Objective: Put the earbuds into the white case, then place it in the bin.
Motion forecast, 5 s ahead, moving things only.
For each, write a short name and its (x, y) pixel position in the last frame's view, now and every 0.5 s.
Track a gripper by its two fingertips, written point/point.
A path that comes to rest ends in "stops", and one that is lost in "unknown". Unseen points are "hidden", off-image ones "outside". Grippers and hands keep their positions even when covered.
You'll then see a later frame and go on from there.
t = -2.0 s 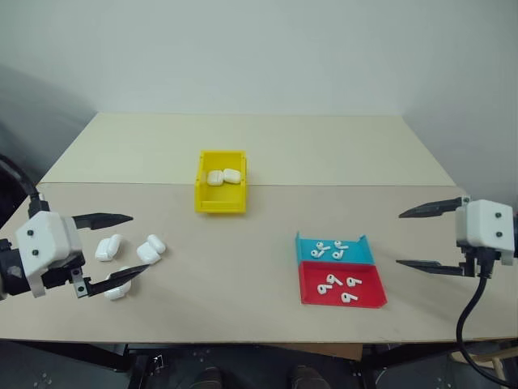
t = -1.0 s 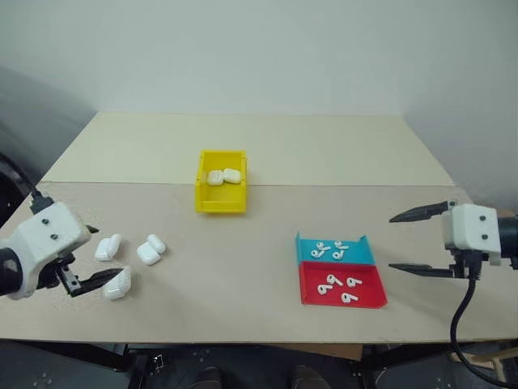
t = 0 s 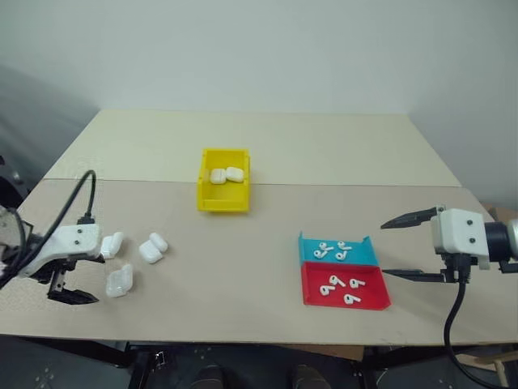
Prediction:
white earbud case: (119, 282) (119, 282) (119, 282) (119, 280) (141, 270) (193, 254) (231, 250) (234, 251) (234, 251) (233, 251) (236, 247)
left gripper: (105, 262)/(99, 301) (118, 267)/(112, 305) (123, 265)/(118, 301) (124, 265)/(119, 297) (143, 258)/(143, 287) (190, 241)/(202, 272) (225, 235)/(243, 268) (228, 236)/(246, 269) (229, 236)/(246, 270) (228, 235)/(245, 269) (230, 232)/(248, 265)
right gripper: (380, 228)/(381, 271) (381, 232)/(382, 274) (382, 231)/(382, 273) (382, 230)/(382, 272) (375, 240)/(376, 279) (360, 267)/(364, 299) (346, 283)/(349, 305) (346, 286)/(349, 308) (346, 290)/(349, 308) (346, 293)/(348, 306) (346, 291)/(348, 300)

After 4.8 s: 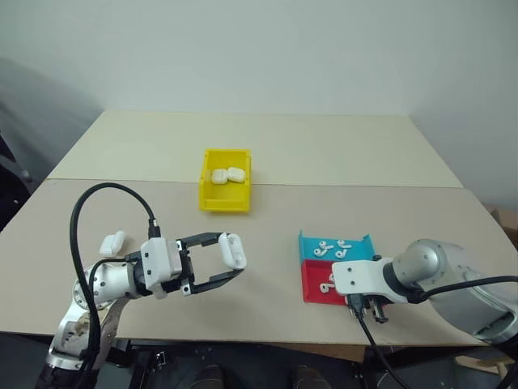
white earbud case: (232, 251) (240, 241) (268, 229) (275, 229) (277, 232) (279, 235) (280, 236) (280, 238) (267, 245) (237, 273) (230, 279)
white earbud: (350, 298) (350, 289) (347, 226) (328, 212) (305, 210) (288, 212) (287, 217) (285, 224) (271, 234) (240, 263) (233, 269)
left gripper: (227, 236)/(244, 269) (233, 225)/(254, 260) (260, 212)/(284, 254) (267, 213)/(291, 257) (269, 216)/(293, 261) (271, 219)/(294, 265) (272, 220)/(294, 266) (272, 221)/(294, 268) (261, 229)/(280, 272) (233, 257)/(245, 297) (228, 263)/(238, 301)
right gripper: (346, 296)/(348, 304) (346, 284)/(347, 293) (346, 220)/(342, 231) (325, 205)/(321, 219) (300, 201)/(297, 218) (282, 203)/(280, 222) (280, 207)/(278, 226) (282, 203)/(280, 234) (302, 195)/(300, 228) (333, 213)/(333, 236) (340, 224)/(343, 242)

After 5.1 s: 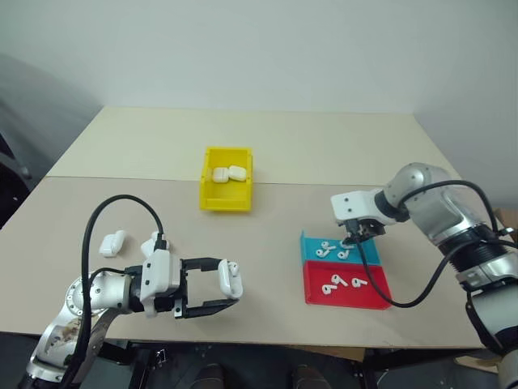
white earbud case: (231, 279) (234, 276) (236, 276) (236, 275) (236, 275) (236, 274) (251, 243) (274, 222) (288, 214) stops
white earbud: (233, 268) (237, 266) (239, 265) (239, 264) (239, 264) (240, 264) (254, 232) (278, 211) (292, 204) stops
white earbud: (343, 246) (343, 246) (343, 246) (343, 246) (343, 246) (343, 246) (341, 206) (334, 180) (323, 186) (305, 207) (301, 214)
left gripper: (228, 263)/(239, 300) (231, 260)/(242, 298) (233, 259)/(244, 296) (233, 259)/(244, 295) (234, 259)/(244, 295) (234, 258)/(244, 294) (244, 228)/(263, 266) (266, 208)/(289, 249) (280, 201)/(303, 242) stops
right gripper: (340, 224)/(343, 242) (341, 232)/(343, 248) (341, 236)/(343, 252) (341, 237)/(343, 252) (341, 237)/(343, 251) (341, 239)/(343, 249) (341, 200)/(338, 211) (335, 172)/(329, 184) (325, 177)/(317, 190) (306, 199)/(299, 213) (302, 206)/(294, 220)

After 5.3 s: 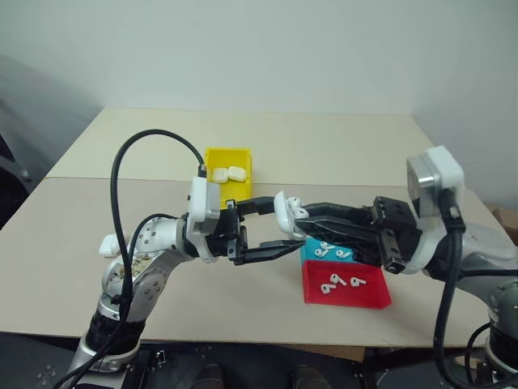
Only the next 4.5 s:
white earbud case: (291, 216) (293, 218) (299, 221) (305, 225) (302, 216) (284, 184) (251, 160) (231, 186) (234, 188) (236, 190)
white earbud: (300, 216) (301, 225) (305, 227) (308, 228) hidden hidden hidden hidden hidden hidden
left gripper: (283, 202)/(305, 242) (287, 204)/(307, 243) (293, 206)/(310, 243) (298, 207)/(313, 244) (293, 199)/(309, 234) (276, 173)/(294, 200) (243, 150)/(262, 167) (224, 176)/(243, 180) (195, 202)/(212, 222) (162, 239)/(172, 276)
right gripper: (301, 207)/(294, 222) (313, 187)/(310, 206) (307, 186)/(306, 200) (279, 214)/(278, 219) (284, 208)/(283, 213) (306, 180)/(305, 183) (317, 192)/(316, 195) (321, 199)/(321, 202) (359, 226)/(358, 229) (406, 258)/(405, 260)

